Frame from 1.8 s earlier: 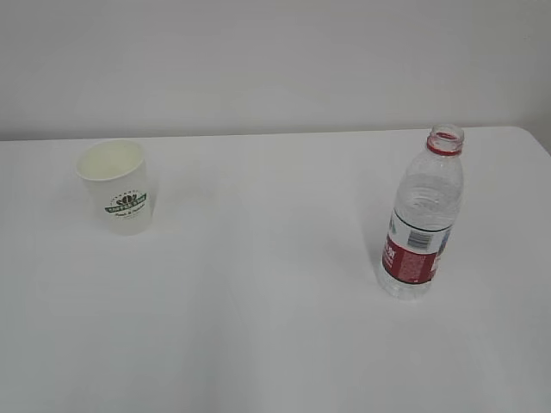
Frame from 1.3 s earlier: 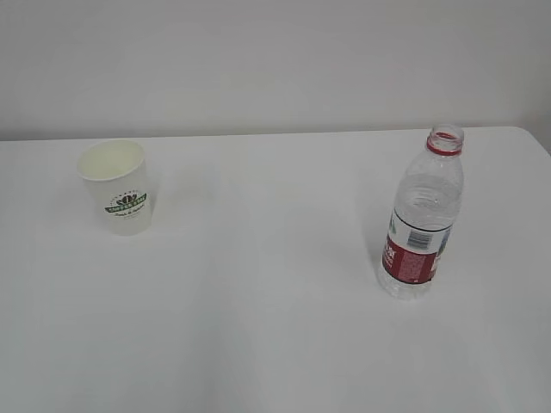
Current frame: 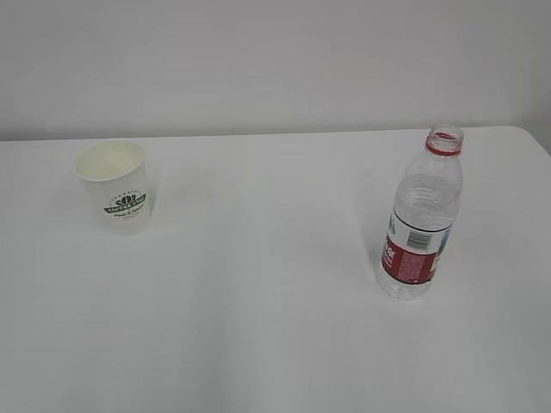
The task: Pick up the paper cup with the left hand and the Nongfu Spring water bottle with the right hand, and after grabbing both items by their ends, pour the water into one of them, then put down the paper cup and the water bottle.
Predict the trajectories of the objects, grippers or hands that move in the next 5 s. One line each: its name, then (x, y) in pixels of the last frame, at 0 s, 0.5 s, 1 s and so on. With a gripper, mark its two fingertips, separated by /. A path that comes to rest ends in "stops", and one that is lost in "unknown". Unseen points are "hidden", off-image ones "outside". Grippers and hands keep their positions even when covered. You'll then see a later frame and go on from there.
robot's left gripper: outside outside outside outside outside (4, 181)/(50, 183) (34, 188)/(77, 193) (47, 254)/(88, 262) (57, 260)/(96, 270) stops
robot's right gripper: outside outside outside outside outside (519, 234)/outside (466, 232)/(511, 220) (467, 273)/(512, 258) (464, 282)/(520, 267) (425, 270)/(477, 253) (401, 259)/(448, 240)

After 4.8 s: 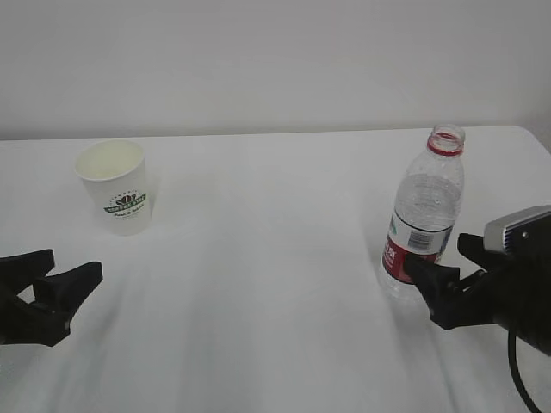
clear water bottle with red label: (422, 217) (422, 217) (422, 217) (423, 217) (425, 217) (426, 217) (430, 216) (445, 214) (465, 210) (475, 209) (476, 210)
robot's left gripper: (58, 260)/(97, 270) (57, 259)/(96, 269) (55, 259)/(94, 268) (54, 259)/(94, 268) (54, 259)/(94, 268) (54, 259)/(94, 268) (53, 258)/(93, 267) (53, 258)/(93, 267) (53, 258)/(93, 267) (55, 228)/(106, 234) (92, 229)/(140, 233)
robot's right gripper: (407, 263)/(455, 244) (395, 254)/(441, 236) (382, 235)/(428, 218) (382, 229)/(424, 213) (387, 227)/(419, 215) (388, 227)/(418, 215) (391, 227)/(422, 214) (405, 220)/(437, 207) (423, 226)/(457, 214) (429, 220)/(464, 209) (429, 222)/(464, 209)

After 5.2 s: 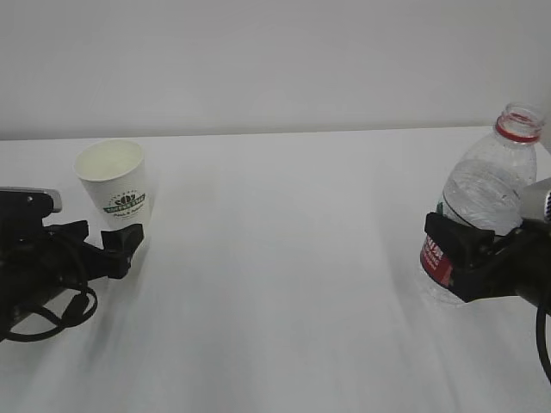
white paper cup: (118, 187) (118, 187) (118, 187) (116, 187) (110, 186) (109, 185) (106, 185) (103, 181) (100, 175) (98, 168) (103, 157)
robot's left gripper: (92, 229)/(140, 232) (98, 225)/(145, 225) (104, 215)/(150, 214) (105, 211)/(150, 209) (99, 210)/(144, 207) (100, 208)/(145, 205) (101, 197)/(145, 193) (101, 201)/(145, 196) (105, 200)/(139, 196) (106, 189)/(141, 186) (113, 176)/(149, 179)

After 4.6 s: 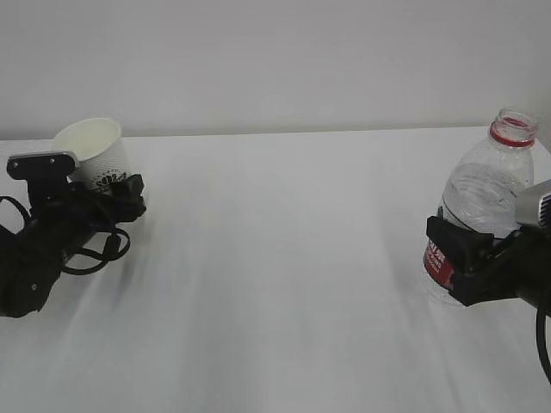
white paper cup: (97, 167) (106, 155) (151, 172) (199, 209) (256, 242) (301, 268) (326, 284) (352, 282) (358, 297) (366, 308) (370, 312)
clear water bottle with red label: (476, 213) (476, 213) (475, 217) (473, 226) (476, 232) (492, 229) (504, 225) (501, 216) (498, 212) (495, 212) (496, 217)
robot's left gripper: (105, 184)/(140, 181) (121, 172)/(156, 177) (173, 192)/(200, 205) (228, 226)/(249, 249) (277, 256)/(297, 288) (318, 296)/(338, 336) (335, 308)/(357, 348) (366, 291)/(390, 333) (367, 310)/(388, 356) (371, 319)/(392, 367) (376, 326)/(398, 375)
robot's right gripper: (431, 224)/(466, 210) (431, 225)/(466, 210) (431, 232)/(466, 216) (430, 233)/(465, 217) (424, 254)/(457, 237) (448, 245)/(484, 225) (457, 238)/(493, 215) (456, 236)/(489, 209) (458, 240)/(488, 207) (460, 243)/(486, 204) (462, 244)/(484, 202)

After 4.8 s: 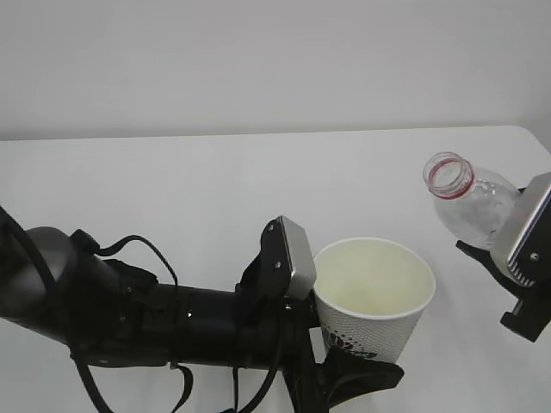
white paper cup: (370, 312) (370, 311) (375, 309) (379, 308) (384, 307) stops
clear water bottle with red label: (496, 215) (496, 219) (496, 217) (496, 215) (497, 213) (495, 205) (494, 198) (494, 189) (494, 182) (493, 179) (492, 177)
robot's left gripper: (377, 327)/(398, 377) (376, 325)/(398, 374) (380, 315)/(402, 363) (389, 321)/(411, 371) stops
robot's right gripper: (462, 244)/(485, 203) (464, 245)/(483, 201) (465, 242)/(481, 197) (466, 228)/(482, 183) (467, 223)/(481, 177) (465, 215)/(479, 170) (463, 206)/(476, 160) (466, 191)/(480, 145) (467, 188)/(480, 142) (467, 181)/(481, 135) (467, 180)/(480, 134)

